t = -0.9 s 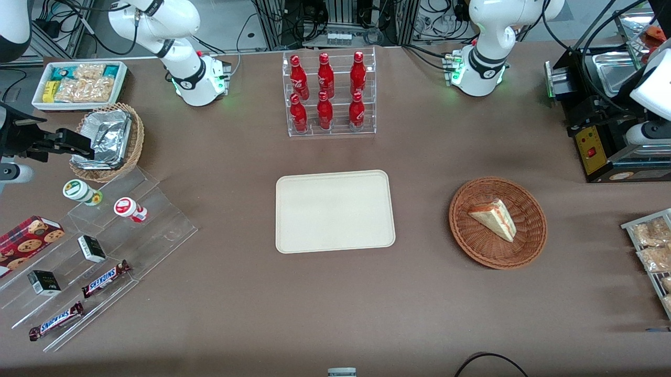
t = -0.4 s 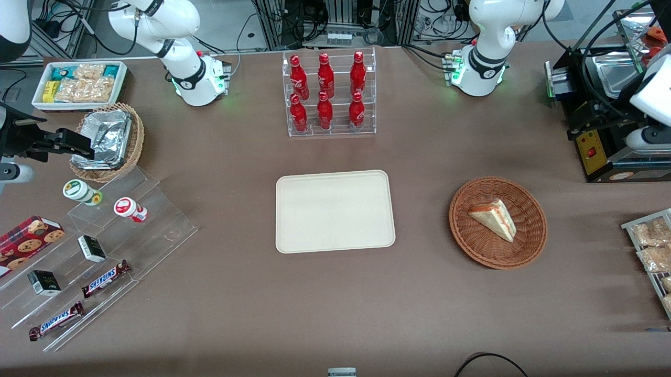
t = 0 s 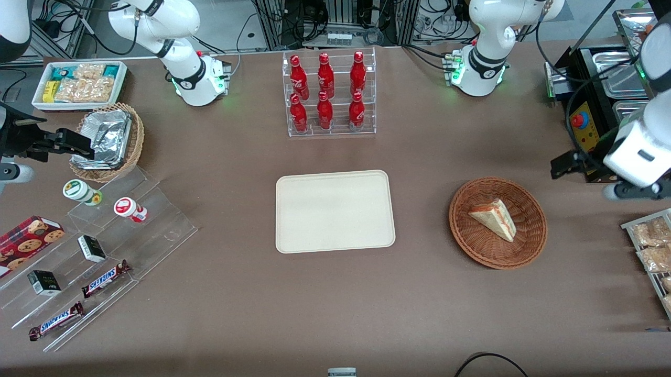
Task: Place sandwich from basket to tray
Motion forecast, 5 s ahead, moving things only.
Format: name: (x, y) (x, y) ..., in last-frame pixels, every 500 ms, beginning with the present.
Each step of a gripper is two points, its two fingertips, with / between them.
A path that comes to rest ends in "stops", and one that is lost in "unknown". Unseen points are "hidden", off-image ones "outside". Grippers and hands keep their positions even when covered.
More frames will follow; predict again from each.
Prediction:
triangular sandwich: (495, 219) (495, 219) (495, 219) (495, 219) (495, 219) (495, 219) (496, 220) (497, 221) (484, 215) (440, 210) (393, 207)
gripper: (554, 175)/(596, 173) (519, 211)/(555, 201) (496, 227)/(518, 208) (487, 220)/(505, 199) (489, 213)/(506, 193) (493, 218)/(508, 198) (488, 220)/(503, 202) (493, 218)/(499, 211) (489, 209)/(494, 206) (437, 193)/(442, 191) (371, 180)/(377, 179)

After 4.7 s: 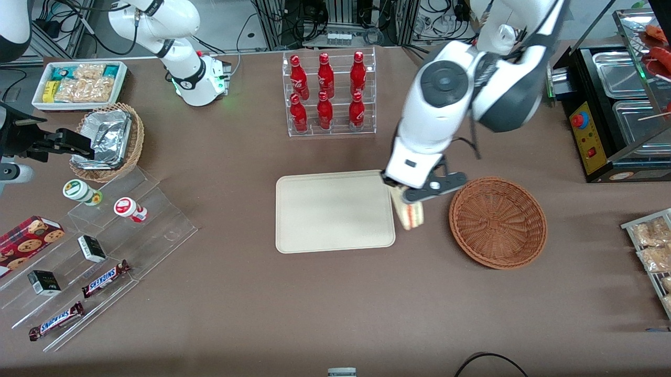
triangular sandwich: (407, 207) (380, 206) (352, 205) (330, 205) stops
gripper: (401, 186)/(407, 184) (351, 178)/(357, 177) (332, 182)/(338, 182) (328, 189)/(333, 188) (330, 193)/(335, 193) (321, 195)/(339, 194) (324, 193)/(357, 191) (387, 185)/(425, 178) (468, 179)/(509, 174) (519, 168)/(560, 164) (546, 166)/(588, 164)

